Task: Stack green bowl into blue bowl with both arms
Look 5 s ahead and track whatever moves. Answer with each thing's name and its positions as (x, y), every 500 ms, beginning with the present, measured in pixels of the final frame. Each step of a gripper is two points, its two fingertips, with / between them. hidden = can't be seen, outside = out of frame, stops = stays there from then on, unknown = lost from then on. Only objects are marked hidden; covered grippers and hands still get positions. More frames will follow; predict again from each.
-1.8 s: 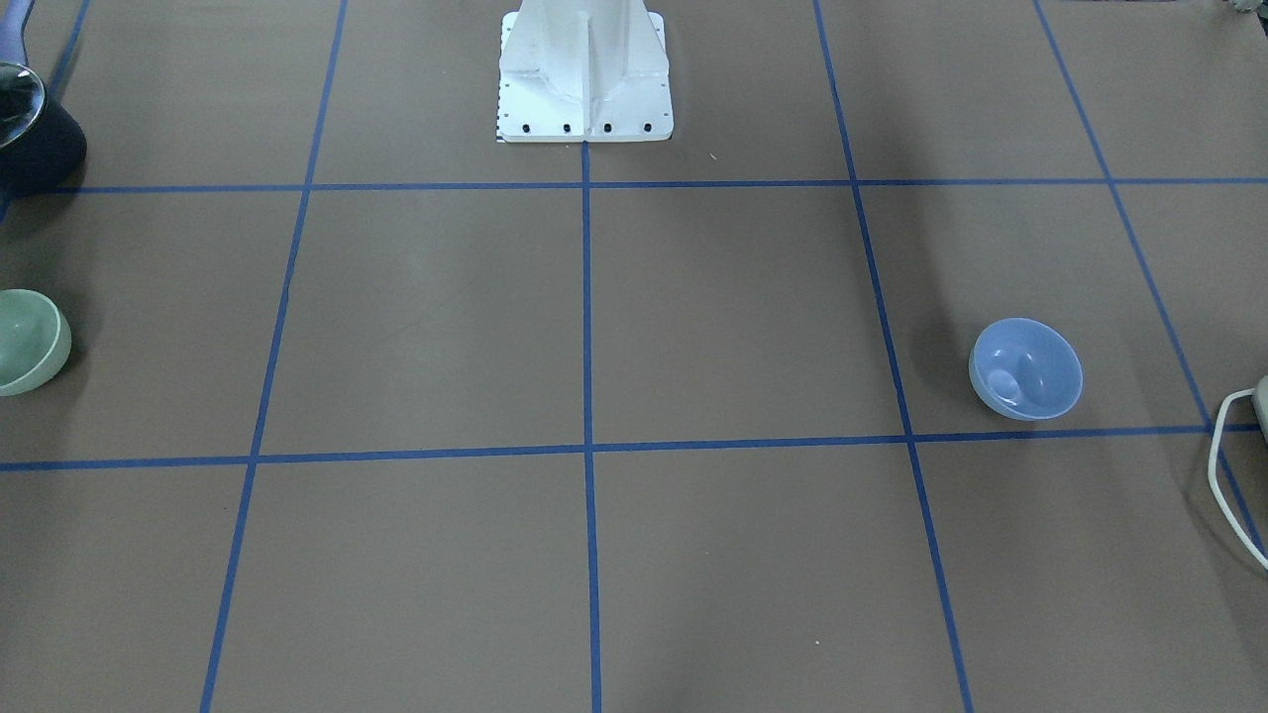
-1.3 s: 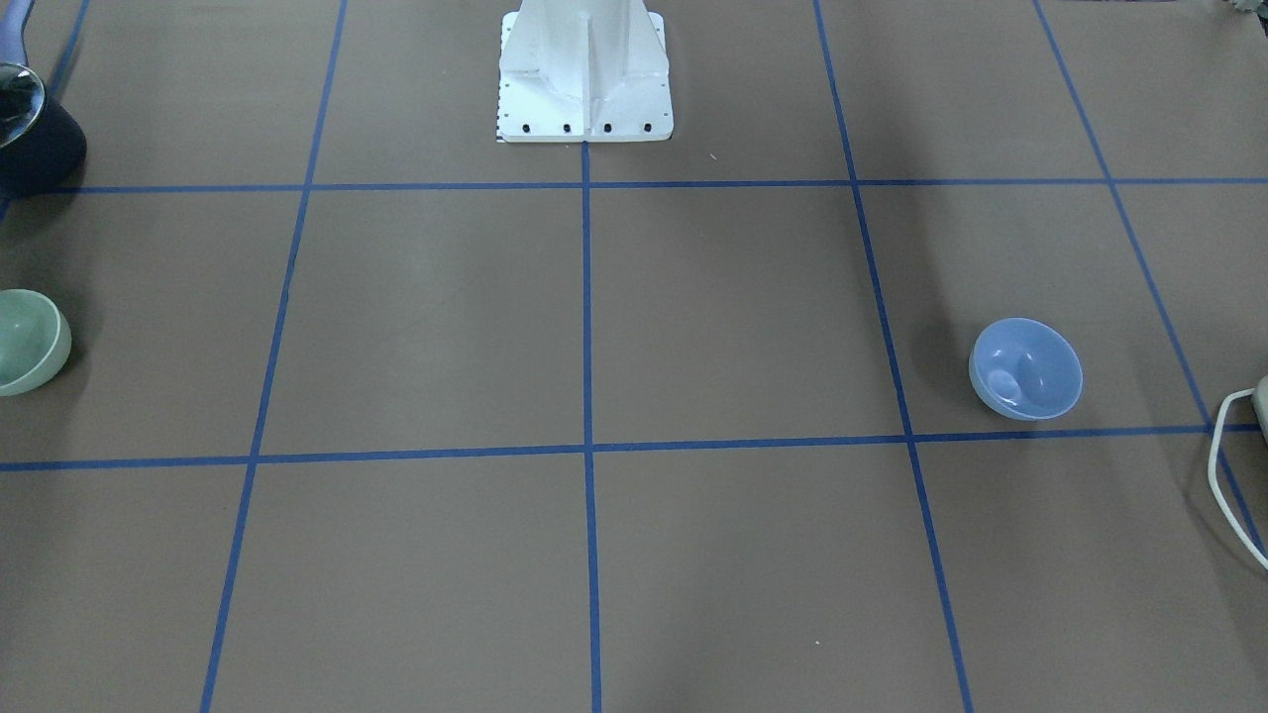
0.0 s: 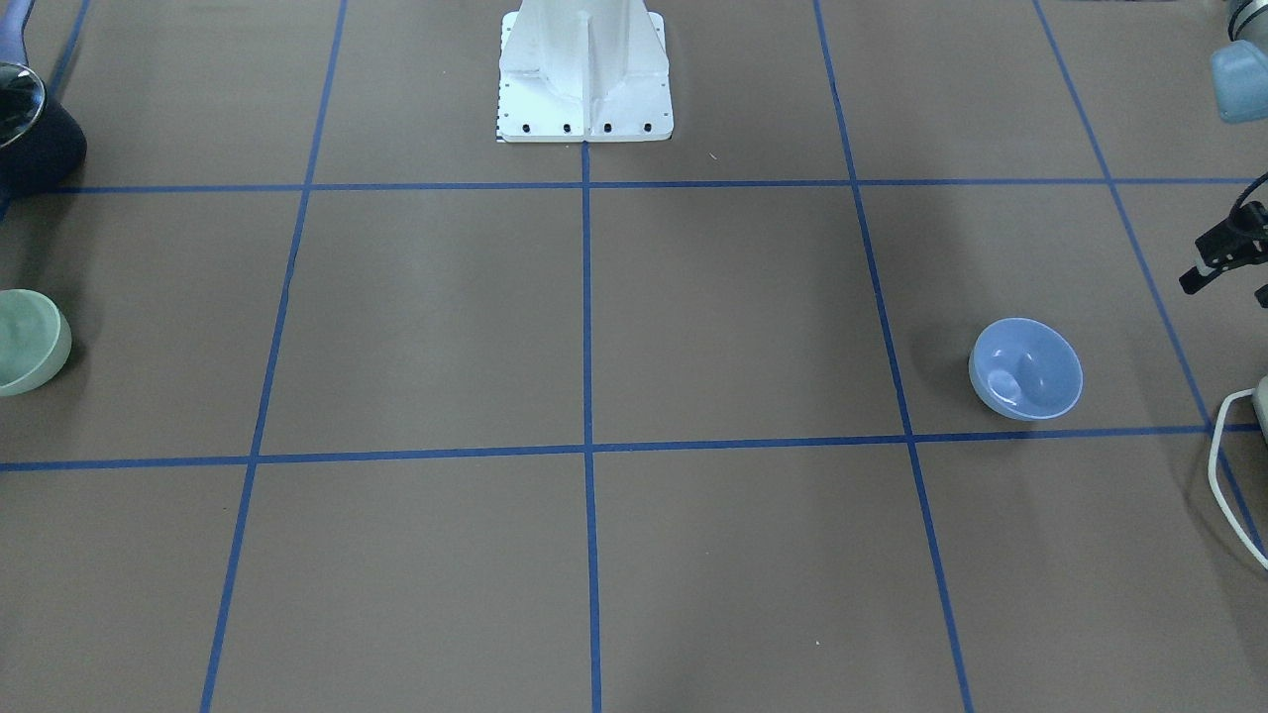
blue bowl: (1024, 368) (1024, 368) (1024, 368) (1024, 368) (1024, 368) (1024, 368) (1024, 368) (1024, 368) (1024, 368) (1003, 373) (980, 378)
green bowl: (14, 343) (14, 343) (14, 343) (14, 343) (14, 343) (14, 343) (14, 343) (14, 343) (12, 343) (23, 358) (35, 376)
robot's left gripper: (1253, 306)/(1180, 292) (1209, 336)/(1137, 324) (1173, 361)/(1105, 350) (1147, 374)/(1079, 364) (1141, 387)/(1072, 378) (1118, 394)/(1052, 386) (1104, 395)/(1045, 386) (1093, 395)/(1046, 389) (1076, 396)/(1057, 394) (1064, 396)/(1060, 395) (1026, 391)/(1023, 390)
robot's right gripper: outside outside outside (2, 355)/outside (5, 346)/outside (6, 344)/outside (5, 345)/outside outside outside outside (12, 366)/(8, 367)

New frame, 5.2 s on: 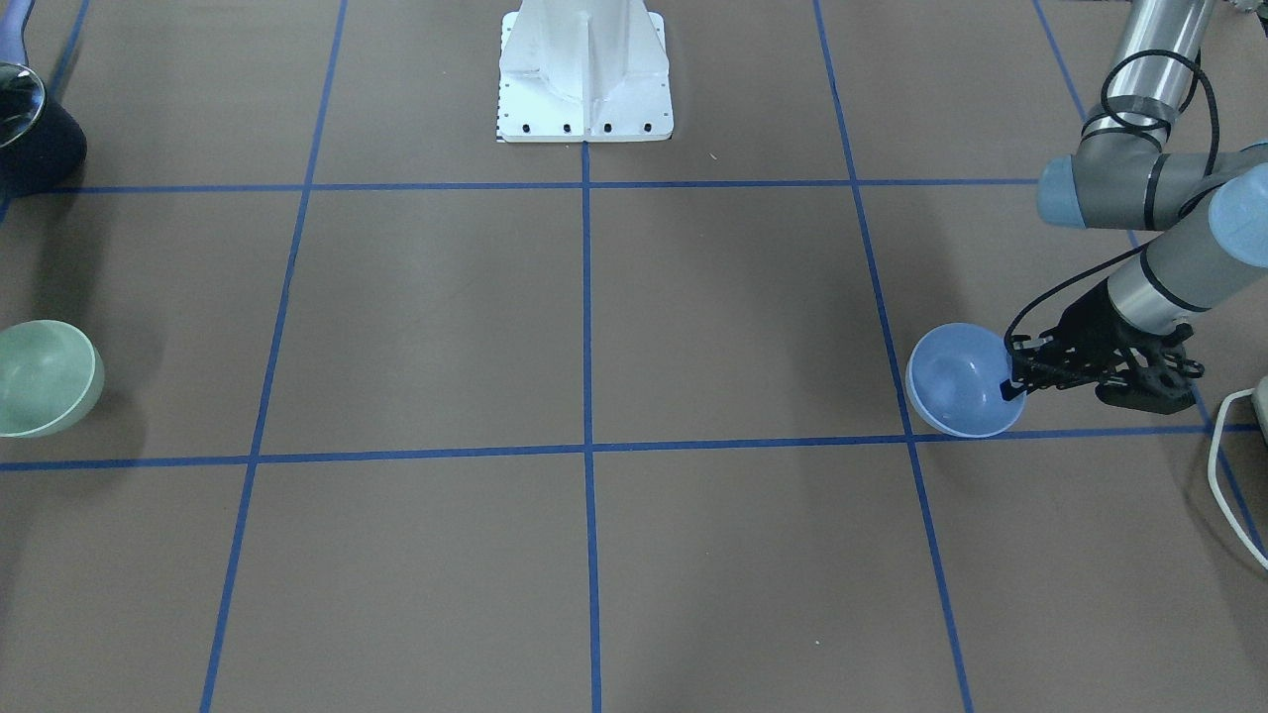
blue bowl: (965, 380) (800, 380) (684, 365) (600, 340) (591, 336) stops
green bowl: (40, 378) (74, 384) (137, 390) (219, 396) (229, 398) (235, 399) (238, 400) (324, 387) (421, 370) (486, 352) (535, 333)
robot's left gripper: (1012, 392)/(1008, 392) (873, 392)/(869, 392) (708, 357)/(704, 357) (650, 336)/(647, 336) (640, 331)/(637, 331) (641, 329)/(637, 329) (647, 325)/(627, 325) (717, 305)/(650, 296) (940, 315)/(868, 295) (1171, 321)/(1092, 295) (1221, 314)/(1141, 288)
robot's right gripper: (16, 370)/(12, 370) (39, 372)/(35, 372) (114, 378)/(110, 378) (189, 384)/(185, 384) (201, 386)/(197, 386) (199, 388)/(195, 388) (200, 388)/(196, 387) (277, 373)/(273, 372) (433, 350)/(430, 349) (532, 308)/(528, 308) (547, 298)/(543, 298)

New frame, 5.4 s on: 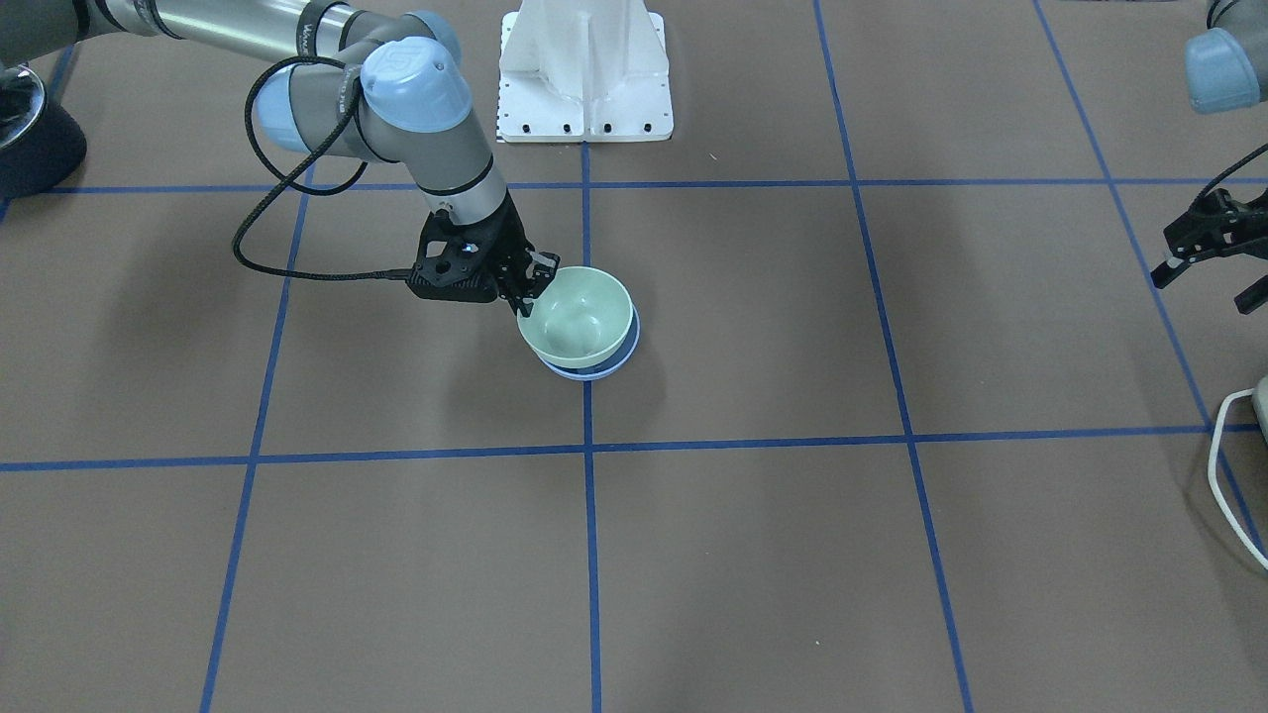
robot's left gripper: (1236, 308)/(1156, 283) (1239, 305)/(1160, 280) (1241, 304)/(1161, 279) (1241, 304)/(1161, 279) (1241, 304)/(1161, 280) (1245, 303)/(1165, 278) outside/(1237, 267) outside outside outside outside
robot's right gripper: (536, 312)/(533, 312) (537, 315)/(534, 315) (543, 323)/(540, 322) (549, 324)/(545, 324) (555, 321)/(542, 321) (554, 330)/(491, 327) (351, 397)/(278, 398) (18, 441)/outside outside outside outside

